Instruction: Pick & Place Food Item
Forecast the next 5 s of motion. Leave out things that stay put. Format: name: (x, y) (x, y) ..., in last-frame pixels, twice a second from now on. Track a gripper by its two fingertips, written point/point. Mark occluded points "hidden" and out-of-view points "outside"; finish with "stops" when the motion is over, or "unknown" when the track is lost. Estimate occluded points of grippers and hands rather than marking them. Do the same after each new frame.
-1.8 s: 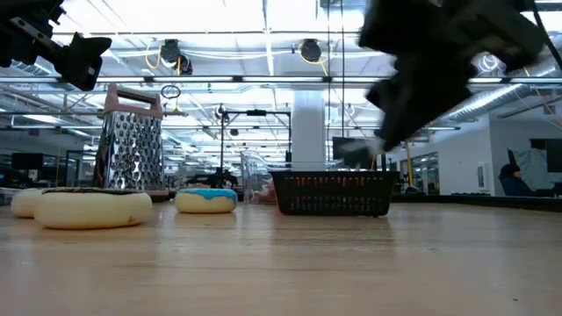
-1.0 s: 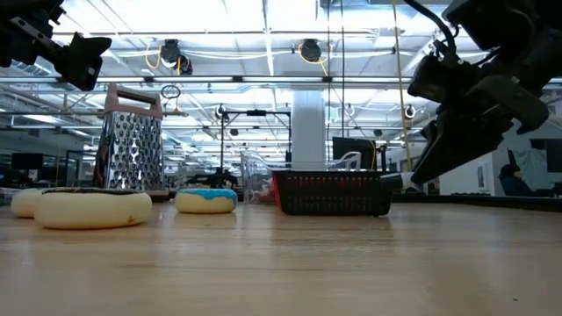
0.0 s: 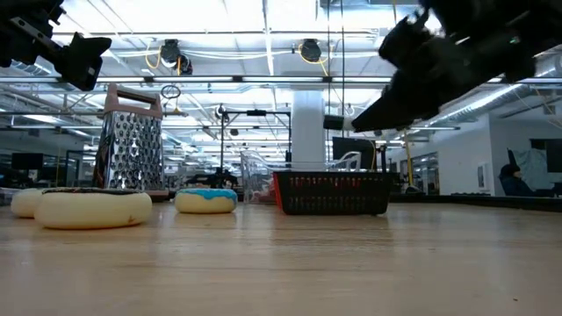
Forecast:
white marker with black cap: (350, 125) (344, 141) (342, 145) (342, 145) hidden hidden hidden hidden hidden hidden hidden
robot's left gripper: (108, 41)/outside (108, 41)/outside (108, 41)/outside (108, 41)/outside (108, 41)/outside (108, 40)/outside (124, 21)/outside (151, 115)/(156, 89) (184, 156)/(199, 143) (197, 197)/(215, 193) (196, 208)/(208, 206)
robot's right gripper: (355, 123)/(354, 125) (343, 142)/(344, 143) (344, 145)/(345, 145) (343, 143)/(345, 145) (342, 138)/(346, 142) (387, 79)/(378, 94) (397, 70)/(387, 84) (391, 83)/(383, 95) (385, 97)/(380, 108) stops

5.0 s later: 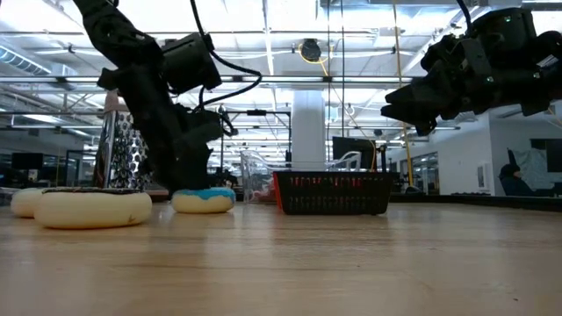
blue frosted donut: (203, 200) (224, 143) (275, 78) (278, 96) (277, 100) (277, 101) (283, 88) (319, 107) (338, 129) (352, 149) (360, 162)
robot's left gripper: (196, 208)/(208, 206) (229, 148)/(230, 147) (278, 80)/(279, 77) (282, 99)/(284, 97) (280, 98)/(281, 97) (280, 97)/(282, 96) (282, 87)/(293, 76) (284, 85)/(296, 69) (283, 89)/(295, 73) (282, 91)/(293, 77) (282, 92)/(293, 78)
robot's right gripper: (385, 96)/(380, 107) (382, 98)/(379, 108) (348, 73)/(345, 92) (305, 71)/(308, 98) (289, 71)/(293, 96) (291, 88)/(292, 92) (297, 97)/(297, 97) (326, 91)/(326, 92) (354, 127)/(354, 127) (367, 145)/(367, 146) (368, 158)/(368, 158)

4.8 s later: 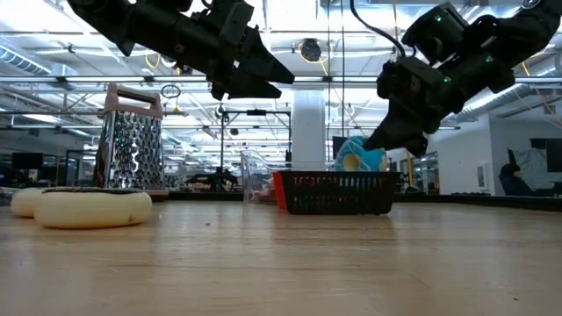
blue frosted donut: (360, 161) (360, 165) (359, 169) (355, 172) (348, 173) (338, 182) (334, 188) (338, 187) (342, 189) (334, 140) (341, 103)
robot's right gripper: (366, 146)/(366, 147) (364, 155)/(365, 158) (362, 155)/(364, 160) (363, 155)/(364, 160) (361, 139)/(362, 148) (370, 131)/(365, 135) (370, 161)/(357, 155) (364, 201)/(348, 191) (356, 195)/(353, 193) (344, 135)/(344, 135) (351, 99)/(351, 100)

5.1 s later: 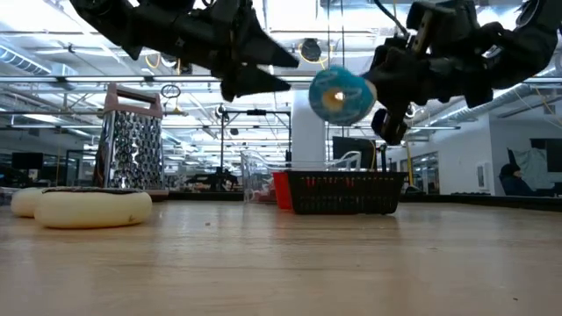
blue frosted donut: (342, 96) (342, 71) (347, 58) (345, 55) (314, 108) (308, 148) (305, 166) (301, 173) (298, 177) stops
black plastic basket: (345, 192) (345, 192) (345, 192) (345, 192) (345, 192) (345, 192) (338, 192) (330, 187) (329, 190) stops
robot's left gripper: (290, 85)/(297, 63) (304, 61)/(307, 41) (330, 69)/(335, 54) (331, 56)/(332, 48) (304, 104)/(306, 101) (296, 143)/(299, 139) (294, 163)/(298, 159) (285, 172)/(299, 160) (284, 171)/(302, 153) (283, 172)/(300, 155) (270, 154)/(286, 140)
robot's right gripper: (350, 86)/(350, 86) (352, 54)/(352, 55) (356, 47)/(356, 48) (358, 46)/(355, 51) (351, 54)/(337, 73) (337, 70)/(331, 82) (337, 70)/(331, 82) (338, 75)/(332, 86) (338, 76)/(332, 87) (338, 78)/(333, 89) (339, 82)/(333, 93)

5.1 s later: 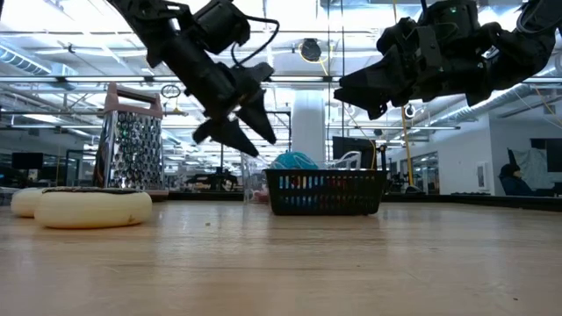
pale donut with dark drizzle: (46, 203) (46, 203) (46, 203) (46, 203) (47, 203) (113, 156) (194, 97) (264, 59) (280, 79) stops
robot's left gripper: (260, 153)/(277, 140) (174, 148)/(190, 138) (62, 146)/(82, 151) (42, 196)/(63, 200) (53, 212)/(70, 214) (83, 202)/(84, 202) (188, 128)/(189, 127) (267, 62)/(268, 61) (282, 78)/(283, 78) (277, 79)/(279, 79) (277, 80)/(279, 79)
robot's right gripper: (339, 83)/(333, 94) (340, 86)/(334, 97) (340, 87)/(334, 97) (340, 87)/(334, 97) (340, 87)/(334, 97) (340, 87)/(334, 97) (340, 87)/(334, 98) (335, 71)/(331, 86) (310, 63)/(311, 89) (277, 81)/(285, 104) (279, 81)/(283, 93)

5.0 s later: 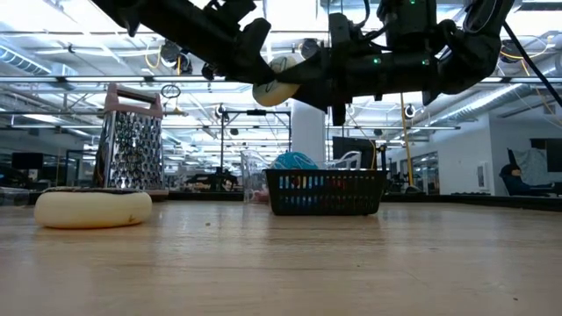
pale donut with dark drizzle: (277, 81) (276, 70) (287, 87) (299, 33) (302, 10) (300, 5) (297, 7) (294, 39) (294, 79) (301, 143) (298, 158)
robot's left gripper: (277, 80)/(279, 79) (271, 66)/(283, 59) (276, 31)/(285, 9) (286, 4)/outside (287, 2)/outside outside outside outside (288, 57)/(288, 56) (299, 122)/(299, 121) (295, 142)/(295, 141)
robot's right gripper: (279, 81)/(283, 93) (280, 89)/(280, 91) (297, 82)/(296, 84) (320, 29)/(317, 32) (314, 14)/(311, 16) (310, 11)/(308, 13) (307, 18)/(300, 26) (320, 38)/(309, 53) (360, 45)/(348, 59) (364, 61)/(354, 73) (365, 62)/(355, 73)

